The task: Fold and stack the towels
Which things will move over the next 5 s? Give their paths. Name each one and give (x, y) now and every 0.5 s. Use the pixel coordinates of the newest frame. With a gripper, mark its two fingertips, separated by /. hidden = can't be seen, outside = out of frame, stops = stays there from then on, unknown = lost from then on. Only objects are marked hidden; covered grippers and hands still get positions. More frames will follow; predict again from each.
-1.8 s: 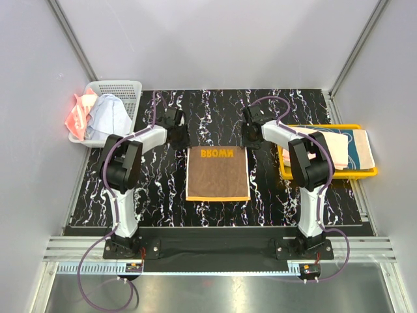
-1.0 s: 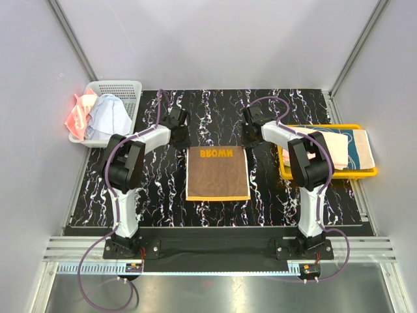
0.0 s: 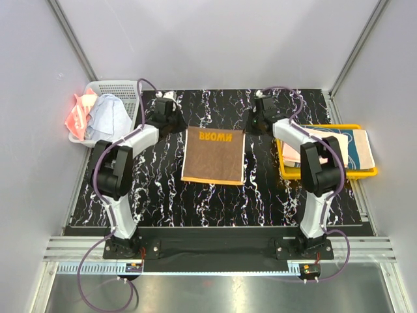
brown and yellow towel: (214, 156) (214, 161) (214, 164) (214, 166) (213, 167) (213, 167) (213, 167) (213, 167) (214, 167) (227, 168) (249, 163)
robot's left gripper: (187, 126)/(187, 126) (185, 142)/(185, 142) (183, 152)/(183, 152) (182, 157)/(182, 157) (181, 164)/(181, 164) (181, 165)/(183, 165) (192, 157)/(194, 157) (214, 176)/(216, 176) (215, 179)/(216, 179) (215, 164)/(216, 164) (196, 165)/(198, 165)
robot's right gripper: (245, 132)/(245, 132) (246, 142)/(246, 142) (243, 157)/(243, 157) (244, 163)/(244, 163) (243, 168)/(243, 168) (241, 170)/(245, 171) (242, 162)/(249, 164) (239, 167)/(250, 169) (234, 167)/(240, 169) (251, 171)/(251, 171) (272, 155)/(272, 155)

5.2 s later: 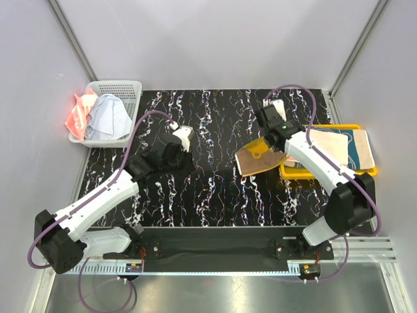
brown and yellow towel: (261, 156) (280, 146) (288, 136) (304, 133) (314, 142) stops
robot's left gripper: (193, 168)/(194, 169) (189, 170)/(190, 171) (189, 170)/(190, 171) (189, 171)/(190, 171) (191, 173)/(192, 173) (191, 172)/(192, 173) (188, 169)/(189, 169) (142, 127)/(149, 123) (108, 134)/(114, 126) (108, 127)/(108, 127) (112, 125)/(112, 125)
robot's right gripper: (282, 142)/(282, 142) (297, 128)/(297, 128) (307, 118)/(307, 118) (328, 118)/(328, 118) (325, 134)/(341, 137) (313, 128)/(336, 136) (276, 127)/(297, 134) (249, 138)/(268, 143) (240, 146)/(259, 150) stops

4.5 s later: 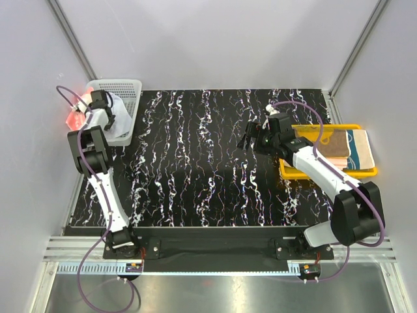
pale blue towel: (109, 117) (115, 115) (120, 113) (147, 119) (199, 160) (198, 173) (198, 173) (199, 173) (199, 173) (200, 171) (203, 156)
salmon pink towel: (81, 113) (86, 116) (91, 119) (102, 120) stops
robot's left gripper: (108, 127)/(108, 127) (111, 123)/(111, 123) (120, 116)/(120, 116) (153, 93)/(153, 93) (198, 187)/(198, 187) (185, 203)/(195, 201) (160, 171)/(169, 165) (156, 166)/(164, 160) (163, 156)/(167, 154) (170, 149)/(170, 149) (171, 126)/(171, 126)
robot's right gripper: (238, 146)/(256, 150) (238, 146)/(256, 149) (238, 146)/(256, 149) (241, 143)/(259, 146) (243, 142)/(262, 145) (220, 129)/(238, 130) (206, 131)/(219, 129) (204, 139)/(214, 136) (210, 138)/(211, 137) (213, 138)/(213, 138) (225, 118)/(225, 118)

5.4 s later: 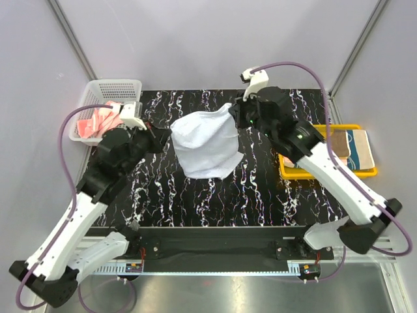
pale blue towel: (207, 142) (207, 140) (213, 144) (226, 152) (227, 152) (226, 156) stops
robot's left gripper: (171, 130)/(171, 130) (161, 120)/(161, 120) (178, 93)/(178, 93) (187, 97)/(187, 97) (190, 96)/(191, 96) (194, 107)/(200, 104) (202, 124)/(208, 121) (197, 128)/(205, 125) (201, 127)/(206, 126) (206, 128)/(206, 128) (206, 116)/(206, 116)
robot's right gripper: (230, 109)/(230, 109) (244, 99)/(244, 99) (235, 86)/(235, 86) (244, 102)/(244, 102) (243, 101)/(243, 101) (234, 113)/(234, 113) (238, 133)/(238, 133) (240, 133)/(240, 133) (240, 133)/(240, 133) (242, 131)/(242, 131) (247, 123)/(247, 123)

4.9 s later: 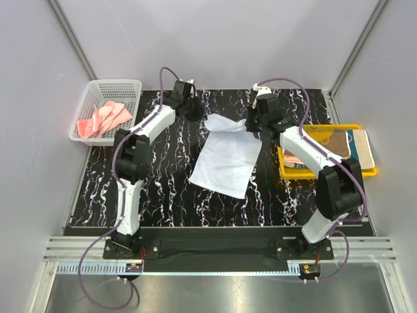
pale blue towel: (226, 158) (226, 162) (224, 165) (224, 167) stops
robot's left gripper: (206, 118)/(206, 118) (202, 131)/(202, 131) (202, 147)/(202, 147) (199, 149)/(199, 149) (196, 157)/(196, 157) (196, 168)/(196, 168) (195, 163)/(195, 163) (193, 172)/(193, 172) (193, 175)/(193, 175) (187, 176)/(193, 175) (201, 159)/(207, 159)
robot's right gripper: (246, 124)/(246, 124) (251, 138)/(251, 138) (253, 153)/(253, 153) (251, 157)/(251, 157) (247, 166)/(247, 166) (245, 177)/(245, 177) (244, 176)/(244, 176) (240, 180)/(244, 181) (241, 182)/(247, 183) (246, 183)/(254, 184) (250, 166)/(259, 169)

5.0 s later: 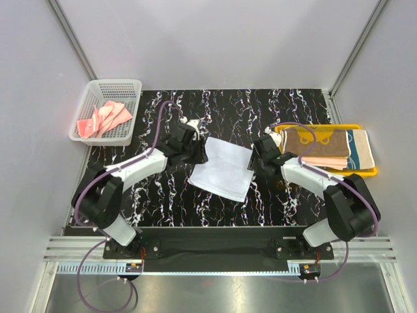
pale blue towel: (223, 169) (223, 172) (223, 176) (222, 179) (220, 181) (220, 181) (220, 181) (220, 181) (218, 173) (215, 157) (216, 162)
robot's left gripper: (201, 159)/(207, 159) (201, 175)/(204, 175) (200, 190)/(203, 189) (201, 158)/(205, 157) (193, 160)/(197, 161) (189, 156)/(194, 157) (190, 153)/(195, 153) (192, 154)/(196, 154) (194, 145)/(194, 145) (190, 128)/(190, 128) (188, 142)/(188, 142)
robot's right gripper: (250, 166)/(259, 169) (244, 154)/(251, 156) (240, 161)/(248, 162) (242, 149)/(253, 149) (240, 158)/(248, 158) (241, 157)/(250, 157) (242, 154)/(251, 154) (244, 154)/(247, 154) (245, 149)/(245, 149) (242, 132)/(242, 132) (242, 141)/(242, 141)

